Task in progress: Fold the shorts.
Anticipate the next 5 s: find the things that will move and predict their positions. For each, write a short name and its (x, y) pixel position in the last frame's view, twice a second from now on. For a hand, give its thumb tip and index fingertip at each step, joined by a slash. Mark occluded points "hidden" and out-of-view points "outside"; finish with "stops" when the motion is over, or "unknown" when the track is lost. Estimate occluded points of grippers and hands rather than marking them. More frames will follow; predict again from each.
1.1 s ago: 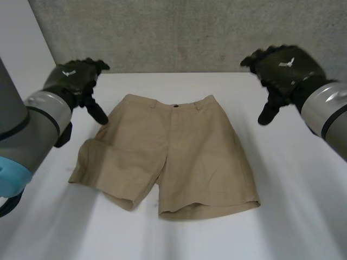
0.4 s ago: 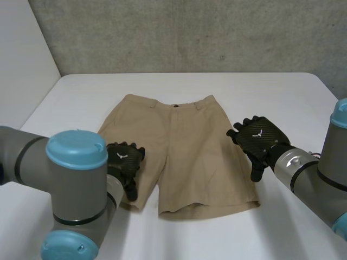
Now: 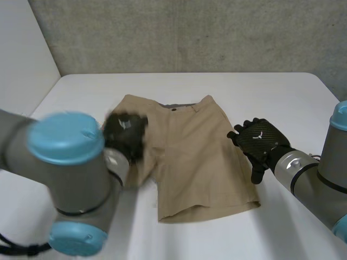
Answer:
khaki shorts: (171, 156) (113, 140) (123, 168) (123, 168) (125, 165) (159, 166) (178, 168) (177, 166) (181, 151) (184, 122) (195, 99)
left black robot hand: (138, 160)/(145, 119) (61, 68)/(59, 54) (87, 115)/(90, 62) (95, 138)/(98, 81) (98, 149)/(102, 95) (129, 199)/(142, 149) (150, 224)/(163, 184) (149, 206)/(156, 182) (133, 141)/(138, 123) (99, 41)/(103, 28) (107, 40)/(111, 32)
right black robot hand: (255, 181)/(229, 135) (255, 179)/(228, 132) (216, 157)/(190, 116) (200, 154)/(178, 129) (197, 140)/(178, 121) (236, 141)/(221, 121) (258, 149)/(246, 128) (257, 146)/(247, 125) (266, 124)/(256, 100) (285, 70)/(275, 41) (266, 65)/(260, 42)

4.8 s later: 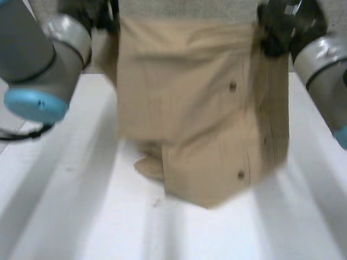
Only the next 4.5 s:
khaki shorts: (201, 105) (188, 90) (197, 131) (195, 129) (192, 127) (192, 128) (194, 128) (186, 135) (180, 155) (192, 157)
left black robot hand: (113, 30)/(116, 22) (98, 56)/(105, 48) (130, 152)/(137, 114) (135, 160)/(142, 128) (140, 167)/(146, 141) (141, 162)/(146, 144) (134, 157)/(139, 143) (104, 143)/(107, 131) (86, 142)/(88, 130) (115, 126)/(118, 115)
right black robot hand: (268, 51)/(261, 27) (264, 86)/(259, 65) (250, 167)/(239, 141) (250, 160)/(240, 136) (249, 153)/(242, 131) (248, 154)/(242, 134) (252, 155)/(246, 135) (270, 160)/(261, 139) (296, 171)/(280, 149) (286, 155)/(272, 135)

